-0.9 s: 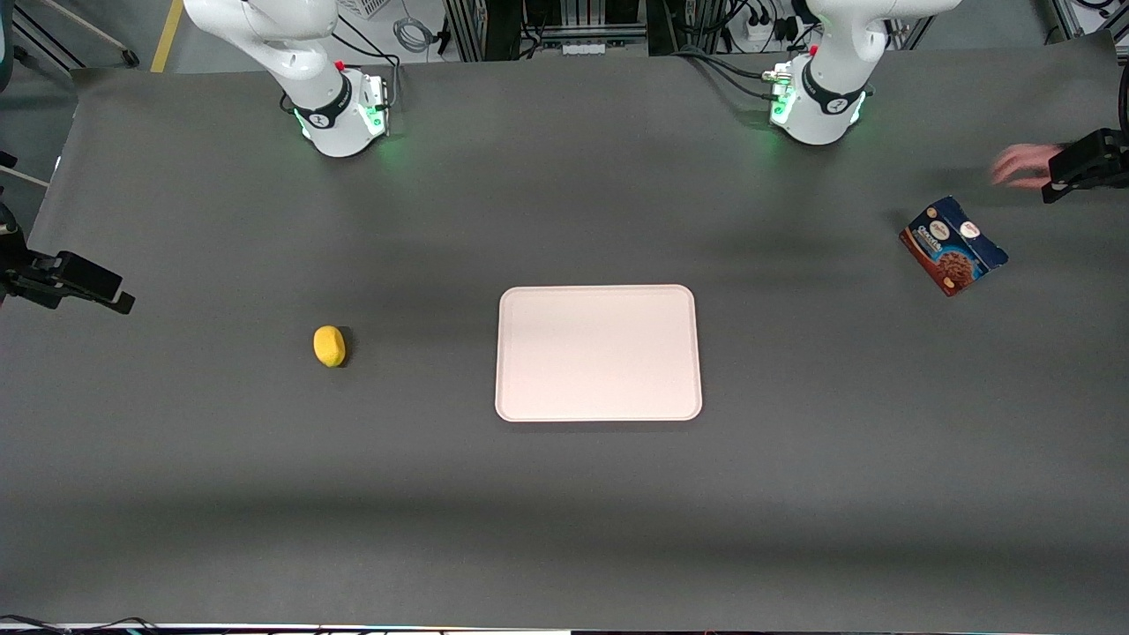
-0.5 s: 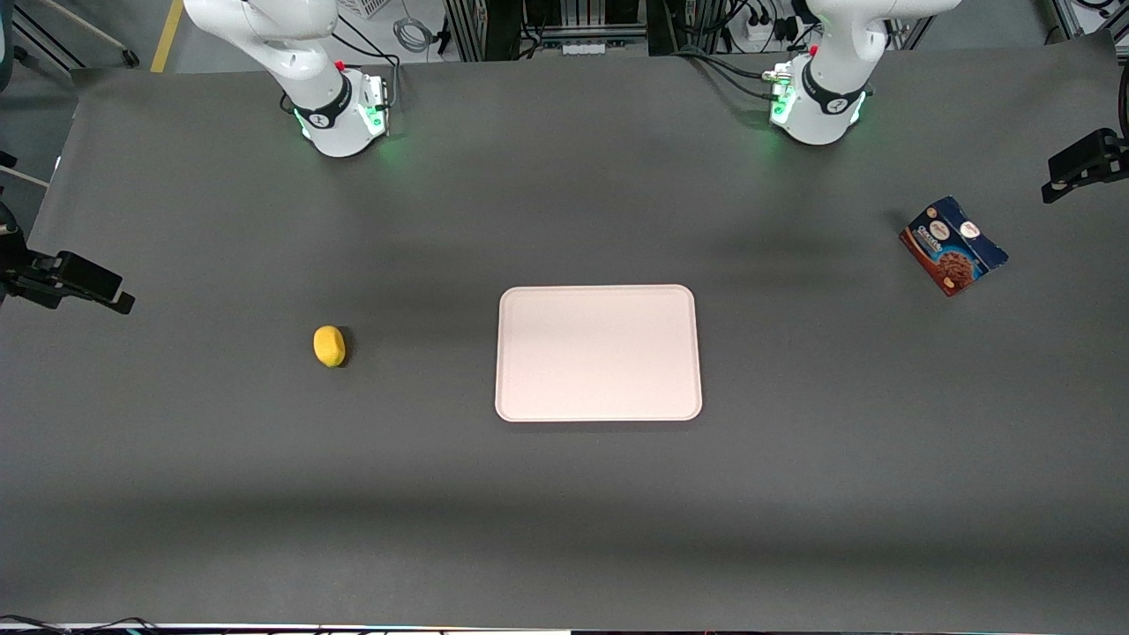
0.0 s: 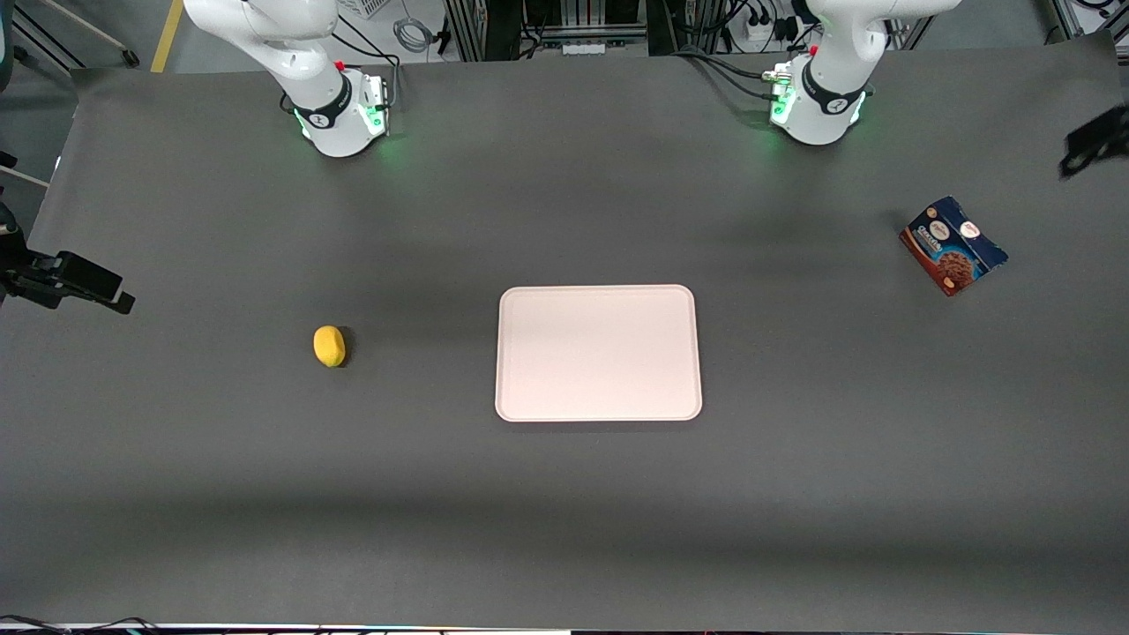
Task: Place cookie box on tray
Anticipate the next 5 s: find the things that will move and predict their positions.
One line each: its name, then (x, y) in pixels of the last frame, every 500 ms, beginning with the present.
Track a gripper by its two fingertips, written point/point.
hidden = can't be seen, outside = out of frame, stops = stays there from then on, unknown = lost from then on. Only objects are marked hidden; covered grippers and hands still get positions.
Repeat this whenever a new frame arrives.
blue cookie box: (953, 245) (953, 245) (953, 245) (953, 245) (953, 245) (953, 245) (970, 247) (1019, 226) (899, 253) (729, 310) (687, 345)
right gripper: (1062, 171)/(1067, 145) (1054, 185)/(1057, 169) (1012, 214)/(1011, 205) (969, 244)/(963, 232) (953, 252)/(946, 241) (956, 254)/(949, 243) (977, 250)/(970, 242) (1032, 231)/(1025, 221) (907, 254)/(899, 245) (736, 312)/(720, 307) (694, 346)/(672, 342)

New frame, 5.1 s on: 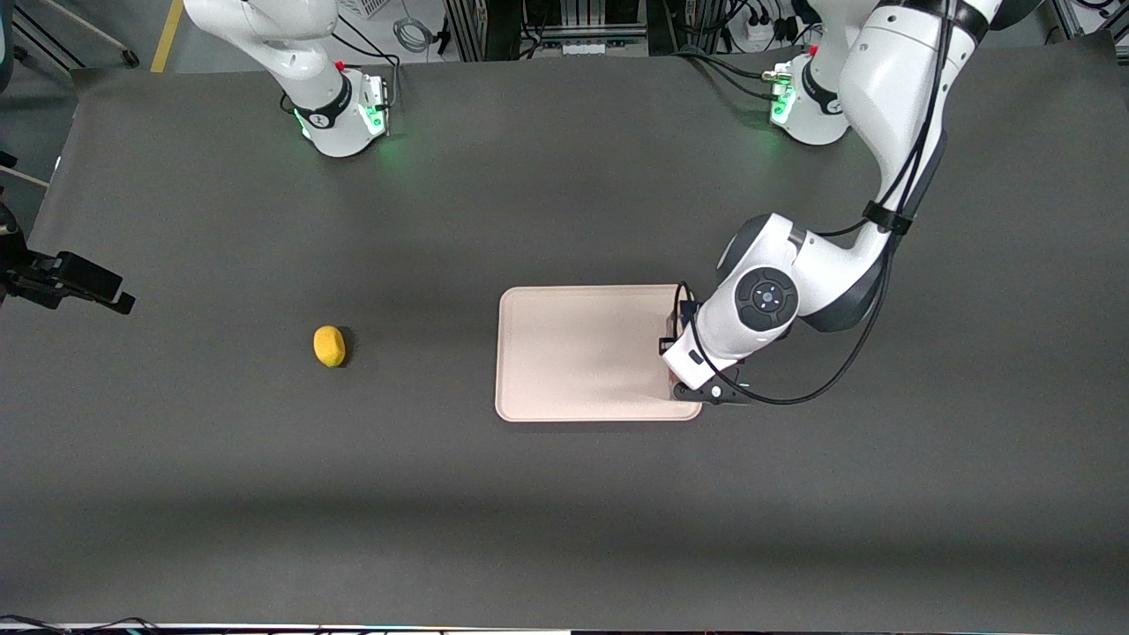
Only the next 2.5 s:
right gripper: (692, 351)/(669, 347) (695, 355)/(661, 351) (840, 270)/(833, 254) (949, 191)/(947, 167) (950, 198)/(945, 173) (977, 198)/(974, 173)

